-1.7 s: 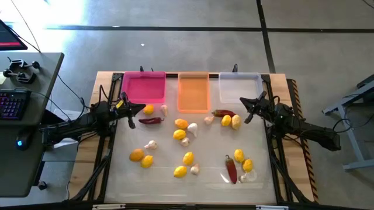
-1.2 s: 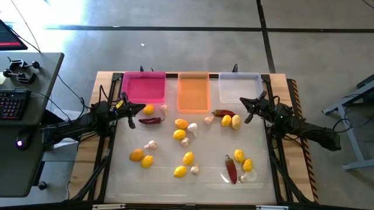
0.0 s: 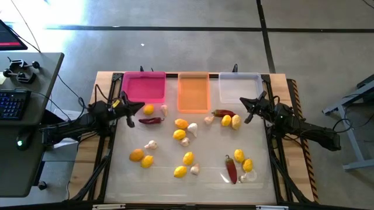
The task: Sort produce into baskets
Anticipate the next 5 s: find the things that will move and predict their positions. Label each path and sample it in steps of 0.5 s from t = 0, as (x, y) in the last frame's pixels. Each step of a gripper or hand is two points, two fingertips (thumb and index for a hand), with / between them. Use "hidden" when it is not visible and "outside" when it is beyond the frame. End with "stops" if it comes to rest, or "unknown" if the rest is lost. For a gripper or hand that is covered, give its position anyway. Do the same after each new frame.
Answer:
robot's left gripper: (145, 103)/(145, 103) (144, 103)/(144, 103) (145, 106)/(145, 106) (149, 107)/(149, 107) (158, 105)/(158, 105) (166, 111)/(166, 111) (162, 113)/(162, 114) (153, 117)/(154, 121) (156, 115)/(156, 123) (156, 117)/(155, 125) (156, 118)/(155, 122)

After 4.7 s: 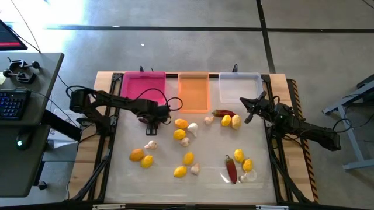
dark red chili pepper: (151, 121) (151, 117) hidden (144, 80) stops
hand on the left: outside outside outside (118, 201)/(113, 197) (116, 197)/(115, 191) (122, 201)/(120, 195) (128, 205)/(125, 199) (131, 207)/(129, 202) outside outside outside
robot's left gripper: (155, 118)/(155, 125) (156, 111)/(156, 115) (149, 83)/(149, 87) (145, 78)/(146, 82) (145, 79)/(146, 83) (145, 75)/(147, 82) (152, 73)/(154, 79) (167, 77)/(169, 80) (172, 85)/(173, 87) (169, 90)/(169, 90) (167, 92)/(167, 92)

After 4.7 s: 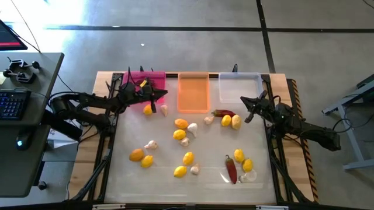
red pepper with green stem: (224, 113) (224, 113) (224, 113) (224, 113) (224, 113) (224, 113) (224, 113) hidden (209, 104) (206, 101) (203, 97)
robot's left gripper: (168, 92)/(168, 92) (167, 92)/(167, 92) (167, 91)/(167, 92) (167, 91)/(167, 92) (167, 91)/(167, 92) (167, 91)/(167, 92) (167, 92)/(167, 92) (167, 92)/(167, 92) (168, 94)/(168, 95) (174, 89)/(175, 89) (182, 94)/(182, 98)
robot's right gripper: (241, 97)/(241, 97) (240, 99)/(240, 99) (230, 105)/(233, 101) (224, 110)/(227, 105) (216, 117)/(218, 109) (216, 120)/(218, 110) (217, 118)/(218, 113) (216, 116)/(217, 111) (208, 108)/(209, 103) (203, 91)/(205, 86) (197, 94)/(198, 89)

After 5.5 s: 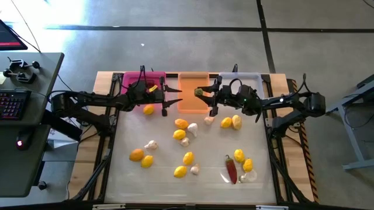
red pepper with green stem: (199, 93) (198, 94) (198, 96) (198, 96) (198, 96) (198, 96) (183, 89) hidden hidden (148, 86) (148, 87)
robot's left gripper: (182, 92)/(183, 99) (192, 90)/(193, 99) (196, 93)/(197, 101) (196, 93)/(197, 101) (197, 93)/(198, 100) (196, 94)/(196, 98) (181, 86)/(181, 90) (151, 79)/(152, 82) (146, 85)/(147, 88) (143, 85)/(145, 89) (143, 83)/(146, 89)
robot's right gripper: (197, 94)/(198, 89) (197, 96)/(197, 91) (197, 97)/(197, 91) (196, 97)/(197, 92) (196, 96)/(197, 91) (196, 96)/(199, 86) (199, 95)/(203, 85) stops

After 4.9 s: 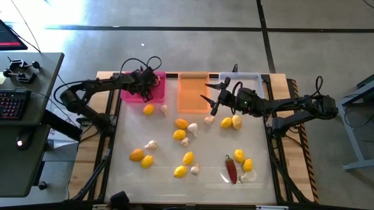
robot's left gripper: (143, 83)/(146, 89) (149, 82)/(152, 87) (158, 85)/(159, 88) (165, 86)/(166, 86) (170, 92)/(170, 92) (172, 96)/(173, 96) stops
robot's right gripper: (201, 95)/(205, 85) (202, 93)/(206, 84) (202, 92)/(207, 83) (202, 92)/(206, 83) (203, 93)/(204, 92) (209, 115)/(210, 114) (222, 140)/(224, 135) (225, 154)/(227, 149) (226, 157)/(228, 152) (226, 155)/(226, 154) (231, 153)/(232, 151)

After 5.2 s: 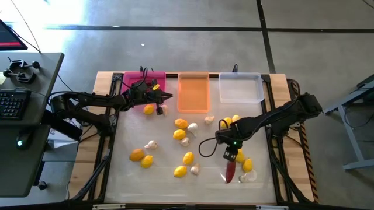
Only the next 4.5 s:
robot's right gripper: (231, 154)/(232, 151) (230, 155)/(232, 151) (231, 155)/(232, 151) (231, 156)/(232, 152) (233, 156)/(234, 152) (233, 154)/(233, 154) (236, 146)/(236, 141) (235, 152)/(231, 142) (231, 159)/(225, 150) (233, 162)/(227, 153)

